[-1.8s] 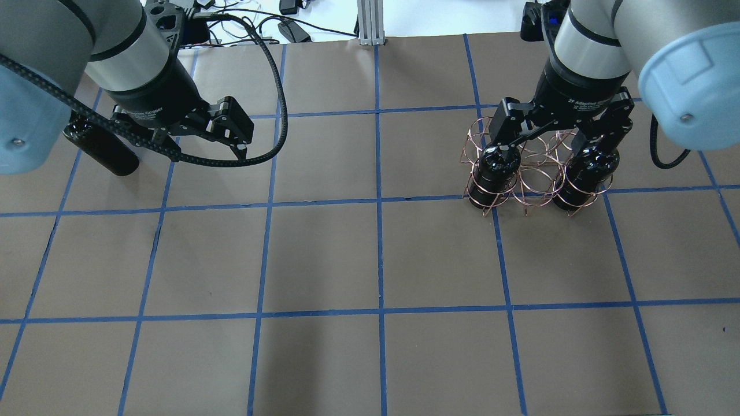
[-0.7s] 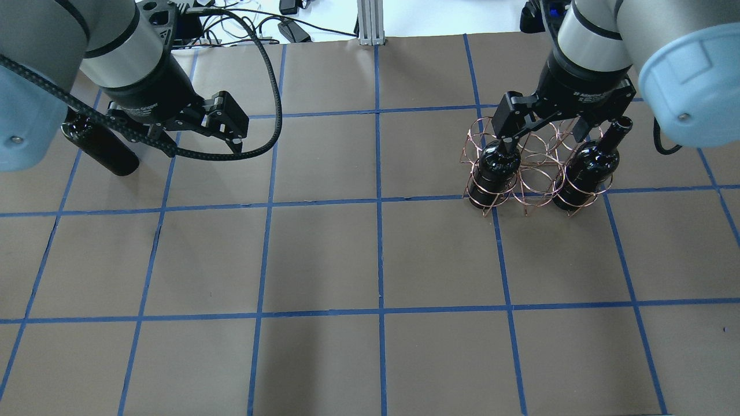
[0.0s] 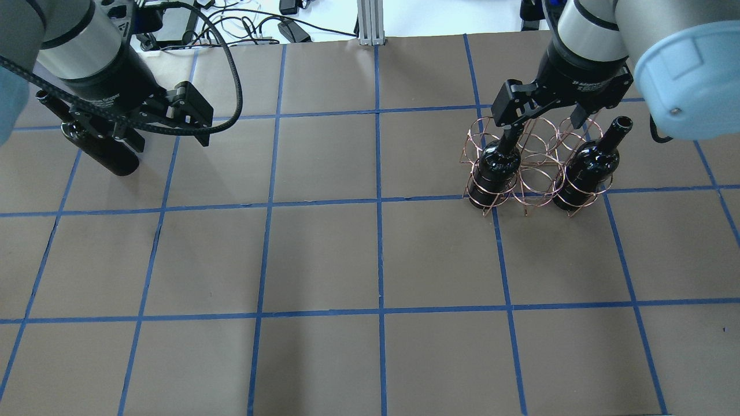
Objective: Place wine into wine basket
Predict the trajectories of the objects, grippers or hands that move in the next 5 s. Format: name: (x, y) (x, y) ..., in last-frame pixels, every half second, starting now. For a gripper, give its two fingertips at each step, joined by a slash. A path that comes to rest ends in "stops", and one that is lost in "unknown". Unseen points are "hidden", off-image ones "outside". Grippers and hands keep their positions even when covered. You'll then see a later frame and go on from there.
robot's left gripper: (138, 148)/(198, 141) (69, 132)/(128, 122) outside/(49, 95) (15, 95)/(61, 94) (34, 101)/(76, 100) (37, 110)/(66, 111) (44, 109)/(62, 110) (45, 105)/(69, 107) (60, 103)/(76, 103) (57, 106)/(71, 106) (67, 99)/(82, 99)
robot's right gripper: (512, 133)/(576, 123) (530, 139)/(603, 128) (538, 155)/(613, 145) (560, 149)/(639, 136) (554, 139)/(629, 123) (532, 114)/(598, 100) (521, 108)/(586, 96) (522, 113)/(587, 100) stops

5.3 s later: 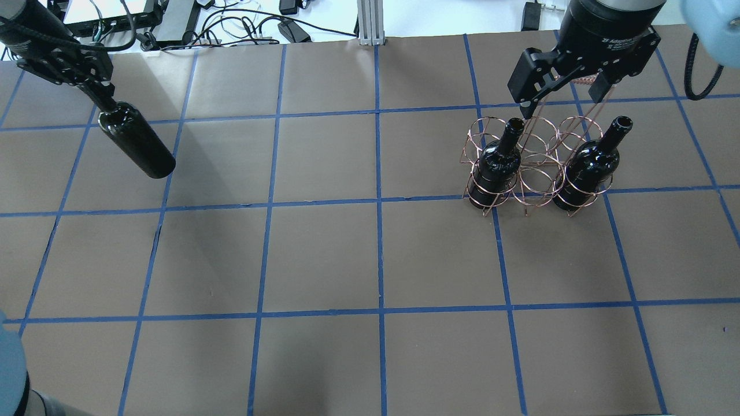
dark wine bottle: (134, 136) (240, 161) (298, 193) (312, 208) (315, 219) (317, 226) stops
robot's left gripper: (112, 93)/(128, 91) (209, 116)/(227, 114) (278, 152)/(296, 151) (300, 174)/(317, 173) (300, 182)/(317, 182) (294, 188)/(322, 187) (258, 159)/(311, 156) (155, 107)/(211, 101) (64, 111)/(120, 102) (59, 122)/(113, 112) (63, 123)/(116, 114)
robot's right gripper: (527, 113)/(592, 98) (534, 114)/(599, 96) (534, 112)/(598, 94) (533, 106)/(600, 96) (535, 106)/(603, 99) (534, 106)/(603, 100) (528, 107)/(597, 105) (475, 121)/(542, 124) (371, 142)/(434, 144) (302, 174)/(359, 177) (292, 187)/(346, 189)

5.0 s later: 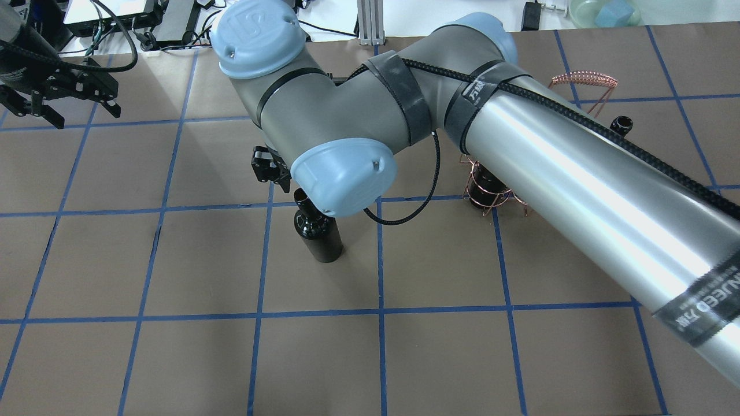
dark wine bottle: (317, 226) (317, 226) (317, 226) (317, 226) (321, 224) (331, 216) (439, 194) (575, 158) (598, 138) (589, 124) (580, 127)
robot's left gripper: (63, 123)/(116, 114) (66, 127)/(119, 117) (70, 129)/(122, 119) (73, 133)/(125, 122) (76, 136)/(127, 126) (78, 136)/(129, 126) (95, 129)/(147, 119) (132, 121)/(187, 112) (147, 124)/(202, 116) stops
robot's right gripper: (292, 187)/(346, 189) (286, 195)/(338, 197) (285, 204)/(337, 206) (287, 207)/(331, 209) (300, 211)/(321, 211) (317, 197)/(336, 198) (442, 161)/(466, 159) (594, 121)/(620, 118) (620, 93)/(646, 91) (600, 86)/(623, 85) (592, 93)/(614, 91)

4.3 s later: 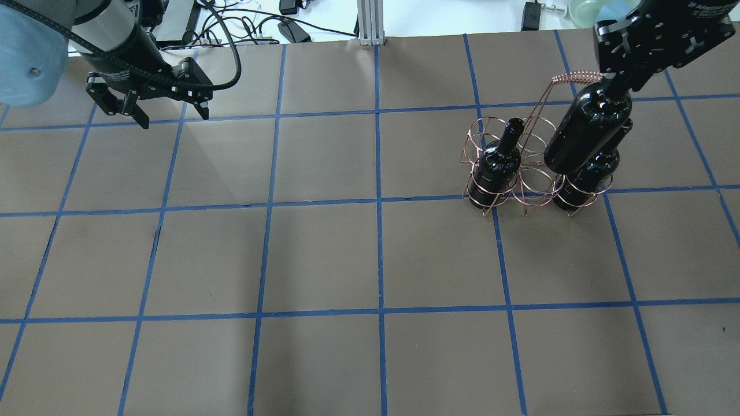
dark wine bottle: (592, 122) (583, 126) (574, 130) (568, 135) (566, 136) (565, 138) (560, 144) (555, 152) (549, 160) (545, 168) (543, 170)
robot's right gripper: (604, 86)/(629, 85) (594, 91)/(617, 90) (588, 93)/(610, 92) (582, 100)/(603, 99) (580, 101)/(601, 101) (578, 104)/(599, 103) (575, 112)/(595, 111) (567, 120)/(586, 119) (560, 131)/(580, 131) (554, 137)/(572, 136) (552, 141)/(570, 140)

